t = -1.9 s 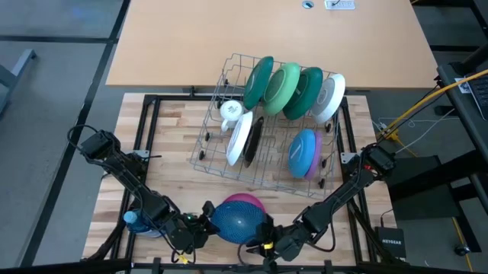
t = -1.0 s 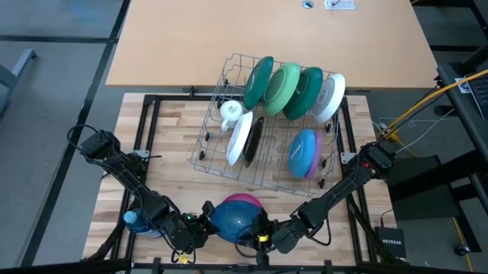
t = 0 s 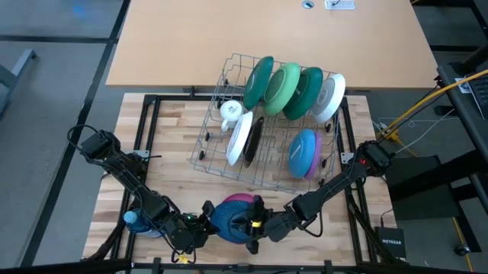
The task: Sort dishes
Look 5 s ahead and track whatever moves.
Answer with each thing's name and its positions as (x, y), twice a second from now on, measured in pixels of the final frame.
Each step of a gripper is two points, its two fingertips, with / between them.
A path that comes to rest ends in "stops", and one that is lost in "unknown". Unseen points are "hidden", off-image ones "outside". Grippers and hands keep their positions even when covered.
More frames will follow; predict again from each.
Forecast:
robot's right gripper: (232, 226)/(233, 223) (231, 227)/(232, 223) (230, 227)/(230, 223) (224, 244)/(223, 240) (229, 225)/(228, 220) (229, 220)/(228, 215) (230, 221)/(229, 216) (228, 209)/(228, 205) stops

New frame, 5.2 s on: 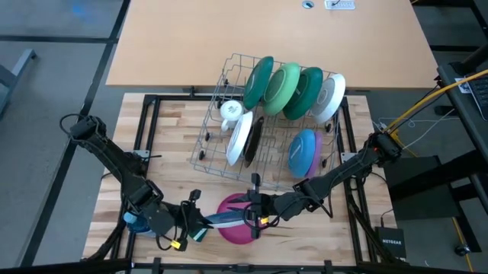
blue and white plate: (231, 218) (235, 217) (236, 217) (236, 217) (235, 217) (231, 215) (226, 217) (226, 218) (227, 220) (231, 211) (246, 190)
robot's left gripper: (214, 226)/(214, 226) (217, 221)/(217, 221) (217, 222)/(217, 222) (217, 222)/(217, 222) (217, 222)/(217, 222) (210, 221)/(210, 221) (207, 221)/(207, 221) (207, 223)/(207, 223) (208, 222)/(207, 224) (212, 201)/(209, 212) (204, 179)/(202, 193)
robot's right gripper: (227, 206)/(228, 201) (227, 206)/(228, 202) (227, 210)/(227, 205) (230, 226)/(226, 211) (230, 223)/(226, 206) (228, 219)/(226, 201) (232, 229)/(230, 212) (234, 229)/(232, 218) (232, 224)/(232, 222) (233, 218)/(233, 216) (248, 189)/(249, 187)

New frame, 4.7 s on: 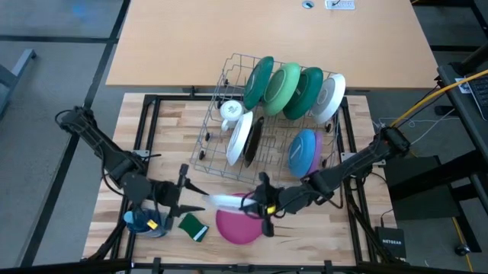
blue and white plate: (233, 204) (255, 180) (281, 179) (291, 159) (291, 143) (280, 142) (277, 143) (278, 143) (274, 147) stops
robot's left gripper: (209, 195)/(206, 208) (200, 172)/(200, 185) (198, 172)/(197, 184) stops
robot's right gripper: (238, 208)/(238, 206) (259, 176)/(260, 175) (286, 165)/(286, 165) (302, 145)/(303, 146) (297, 124)/(298, 125) (278, 125)/(279, 126) (276, 128)/(277, 128) (279, 129)/(280, 129) (273, 132)/(275, 132) (269, 133)/(273, 134) (271, 140)/(277, 139)

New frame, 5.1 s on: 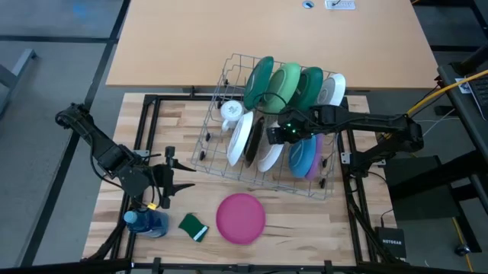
pink plate: (241, 218) (241, 218) (241, 218) (241, 218) (241, 218) (241, 218) (241, 218) (241, 218) (242, 218) (244, 217) (252, 218)
robot's left gripper: (196, 171)/(195, 183) (196, 171)/(195, 183) (201, 178)/(200, 190) (223, 206)/(219, 216) (225, 210)/(222, 219) (225, 210)/(222, 220) (225, 210)/(222, 220) (225, 210)/(222, 220) (225, 210)/(222, 219) (225, 210)/(222, 220) (224, 214)/(222, 225)
robot's right gripper: (273, 139)/(279, 138) (281, 133)/(286, 132) (285, 149)/(289, 146) (277, 209)/(278, 201) (267, 237)/(268, 229) (260, 241)/(258, 233) (260, 237)/(257, 230) (262, 235)/(258, 228) (261, 231)/(258, 224) (258, 231)/(257, 231) (248, 247)/(248, 247)

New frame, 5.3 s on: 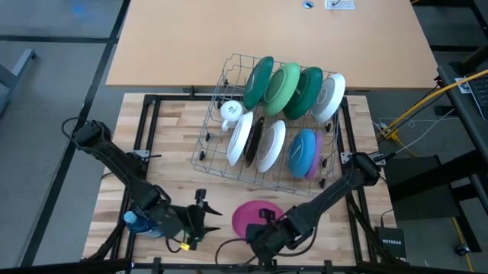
pink plate: (258, 221) (273, 203) (291, 186) (314, 169) (320, 154) (313, 150) (306, 151) (298, 151) (292, 152) (289, 154) (287, 154)
purple plate: (311, 155) (311, 155) (311, 155) (311, 155) (312, 155) (319, 157) stops
robot's left gripper: (223, 216)/(221, 228) (213, 214)/(211, 226) (217, 209)/(214, 221) (220, 202)/(218, 214) stops
robot's right gripper: (254, 245)/(254, 245) (266, 243)/(266, 242) (284, 207)/(284, 207) (313, 192)/(313, 192) (319, 171)/(319, 170) (317, 154)/(317, 154) (309, 150)/(309, 150) (300, 149)/(300, 149) (295, 148)/(295, 148) (291, 152)/(291, 152) (289, 153)/(289, 153)

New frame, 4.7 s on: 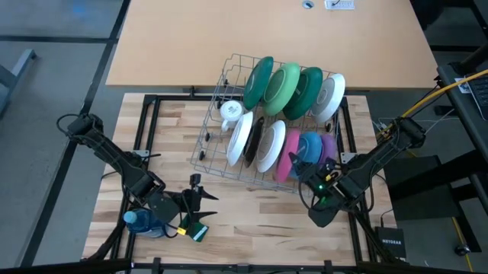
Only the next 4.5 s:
robot's right gripper: (290, 152)/(290, 152) (288, 147)/(288, 147) (284, 143)/(284, 143) (279, 147)/(279, 147) (276, 141)/(277, 141) (277, 145)/(277, 145) (277, 162)/(278, 162) (280, 167)/(280, 167) (277, 159)/(277, 159) (277, 164)/(279, 164)

